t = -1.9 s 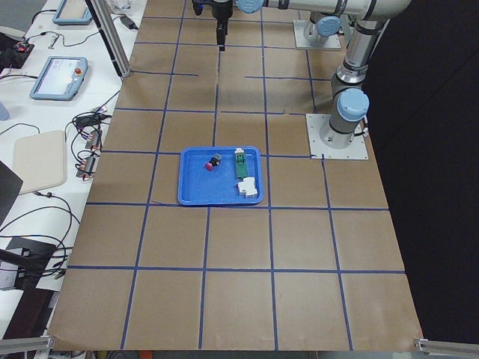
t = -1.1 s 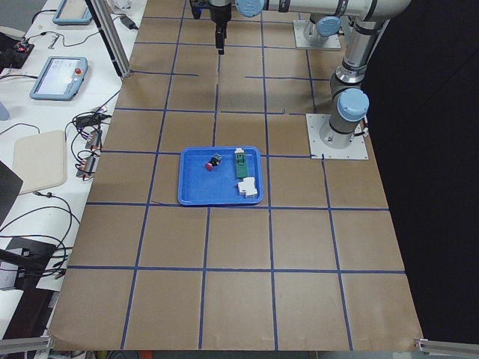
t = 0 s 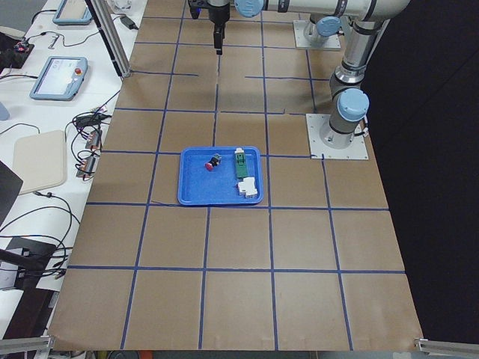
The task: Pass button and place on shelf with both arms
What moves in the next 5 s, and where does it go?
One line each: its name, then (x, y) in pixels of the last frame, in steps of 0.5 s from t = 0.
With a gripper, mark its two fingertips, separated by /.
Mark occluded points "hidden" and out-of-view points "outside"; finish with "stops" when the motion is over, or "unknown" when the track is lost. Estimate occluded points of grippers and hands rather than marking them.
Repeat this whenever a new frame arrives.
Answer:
robot's left gripper: (219, 57)/(221, 42) (214, 75)/(217, 59) (206, 114)/(206, 97) (199, 151)/(202, 134) (203, 165)/(214, 150) (211, 168)/(224, 155) (213, 169)/(225, 157) (211, 166)/(221, 154) (211, 164)/(221, 152) (215, 171)/(224, 158) (215, 178)/(224, 161)

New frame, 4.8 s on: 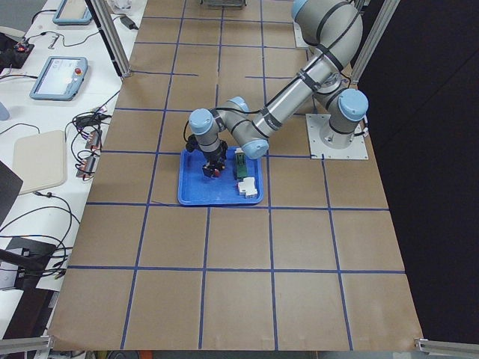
red and black push button: (216, 171) (216, 171) (217, 171) (215, 169) (212, 166) (209, 153) (209, 116) (209, 84) (210, 60) (211, 37) hidden
robot's left gripper: (215, 176)/(225, 160) (213, 179)/(226, 164) (208, 176)/(228, 170) (204, 172)/(223, 172) (208, 172)/(217, 172) (206, 162)/(216, 162) (205, 124)/(215, 122) (206, 88)/(215, 85) (211, 61)/(219, 58) (214, 34)/(222, 30) (221, 12)/(228, 8)

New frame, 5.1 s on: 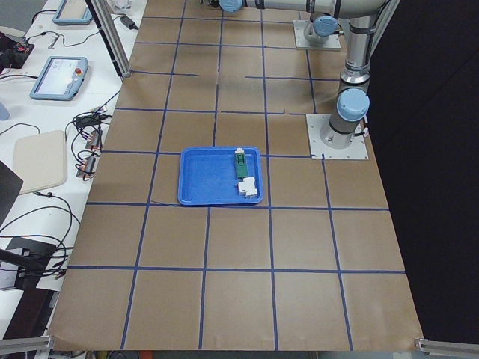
robot's left gripper: (221, 10)/(229, 6) (227, 1)/outside outside outside outside outside stops

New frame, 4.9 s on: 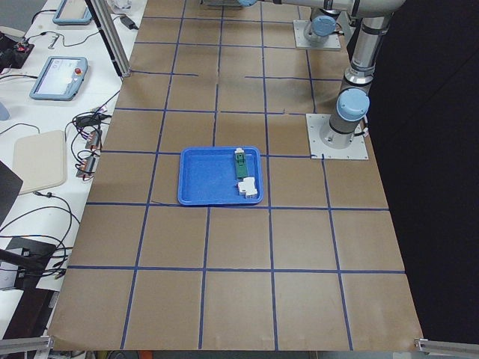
robot's left gripper: outside outside (217, 12)/(234, 4) (215, 43)/(229, 33) (219, 59)/(230, 47) (220, 64)/(227, 52) (220, 61)/(223, 47) stops

